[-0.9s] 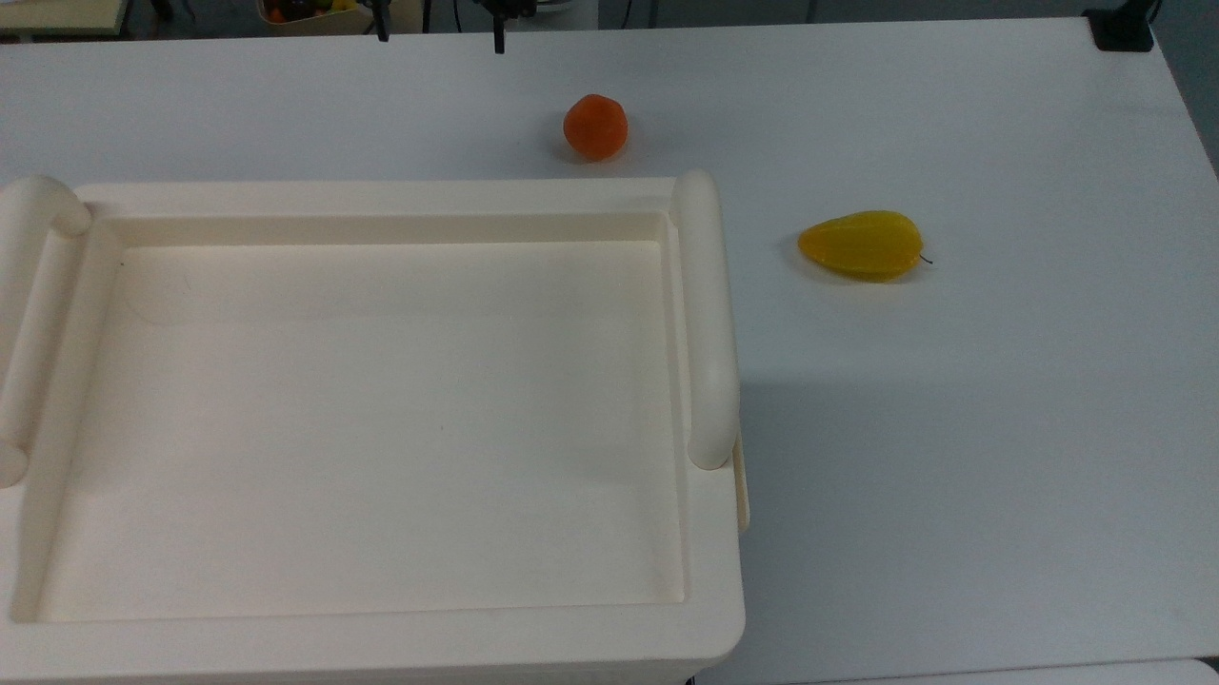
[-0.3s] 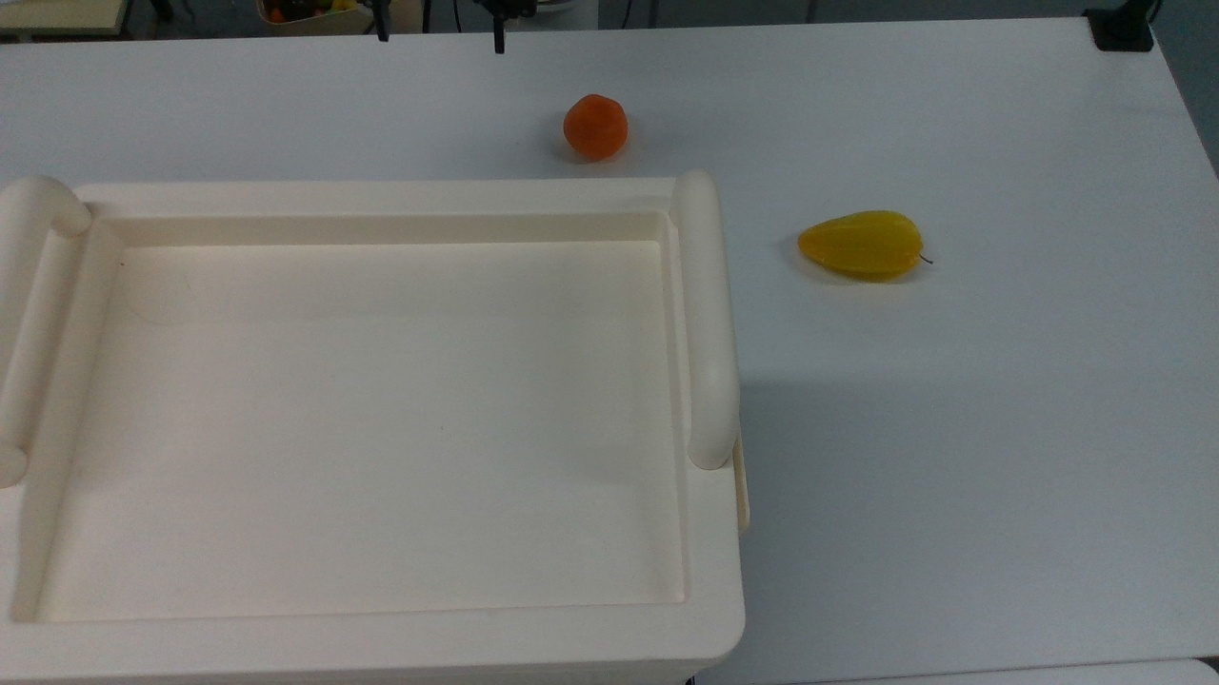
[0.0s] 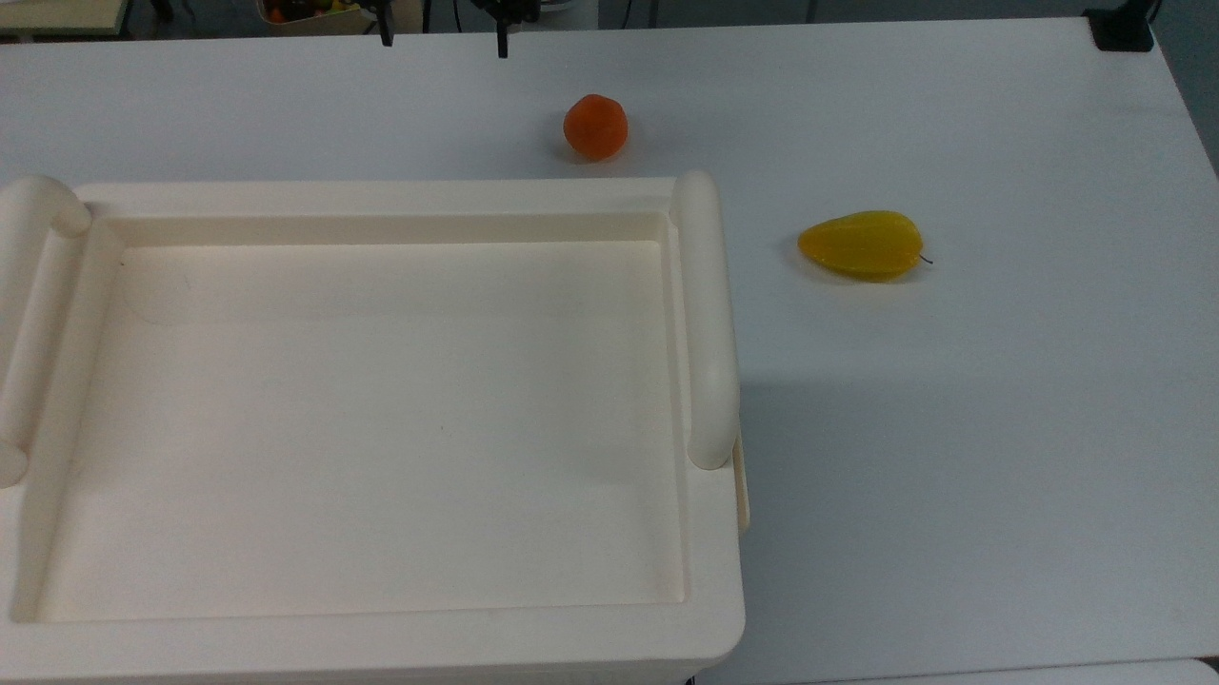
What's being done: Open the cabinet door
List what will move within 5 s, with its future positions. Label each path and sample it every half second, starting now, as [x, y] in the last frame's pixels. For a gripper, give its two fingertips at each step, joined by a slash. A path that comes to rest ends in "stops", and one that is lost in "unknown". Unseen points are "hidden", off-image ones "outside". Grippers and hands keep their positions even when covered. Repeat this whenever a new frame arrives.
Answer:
cream cabinet door: hidden hidden hidden hidden hidden hidden hidden [417, 228] [410, 214] [403, 206] [395, 197]
gripper: [401, 44]/[504, 55] [454, 104]/[563, 109] [496, 157]/[618, 160] [530, 236]/[649, 239] [548, 262]/[634, 265] [587, 269]/[611, 269] [588, 251]/[607, 252] [551, 194]/[598, 197] [489, 93]/[596, 101] [474, 46]/[616, 52] [508, 146]/[645, 151]

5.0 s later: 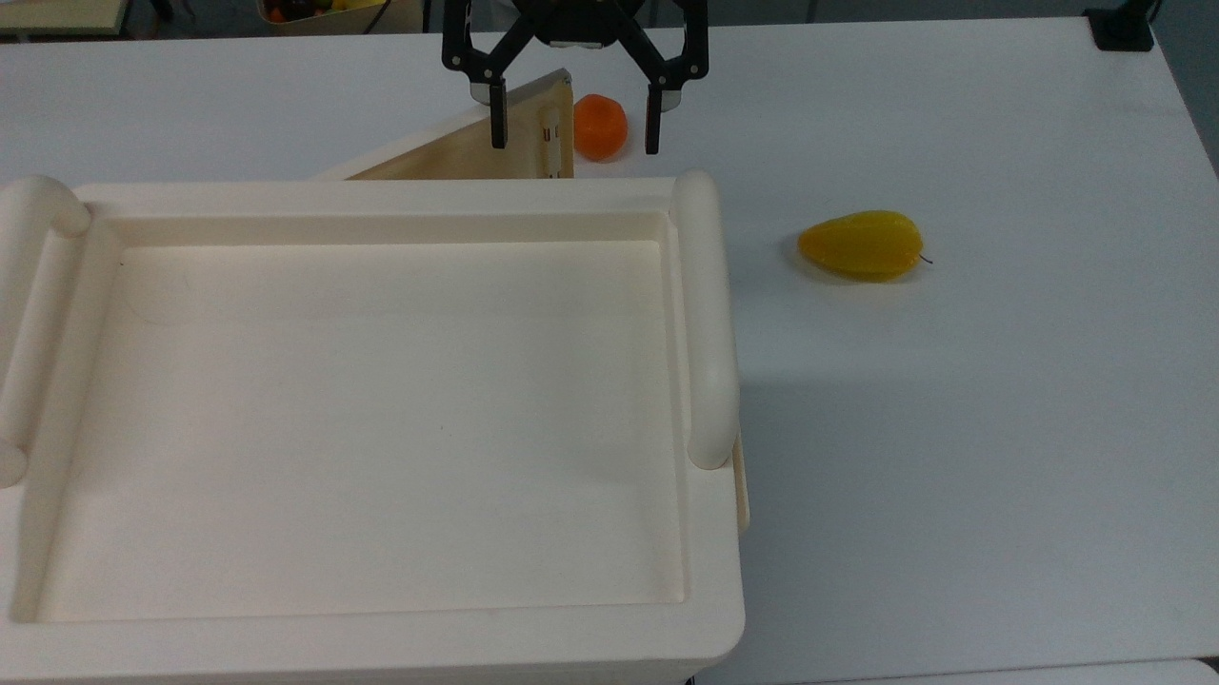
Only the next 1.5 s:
cream cabinet door: [396, 198] [356, 171] [289, 152] [246, 141]
gripper: [508, 145]/[645, 150] [476, 93]/[601, 102] [423, 44]/[542, 53] [420, 71]/[526, 83]

